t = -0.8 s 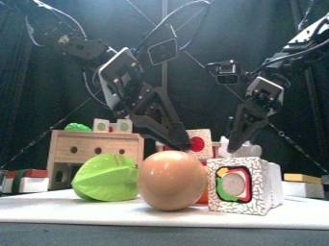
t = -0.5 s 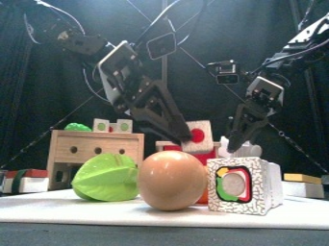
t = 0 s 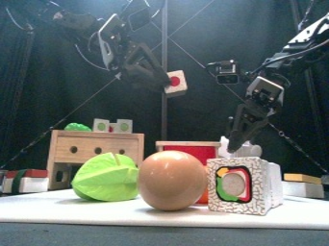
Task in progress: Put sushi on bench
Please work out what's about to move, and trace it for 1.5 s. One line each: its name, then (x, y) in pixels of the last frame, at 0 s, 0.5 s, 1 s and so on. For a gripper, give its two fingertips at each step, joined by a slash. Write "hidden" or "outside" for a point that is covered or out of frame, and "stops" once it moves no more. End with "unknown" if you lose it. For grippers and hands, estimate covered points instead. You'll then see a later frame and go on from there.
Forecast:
sushi block with red dot: (175, 84) (151, 98) (143, 112) (135, 127)
left gripper: (170, 83)/(164, 89) (148, 98)/(144, 101) (138, 112)/(133, 114) (129, 126)/(123, 128)

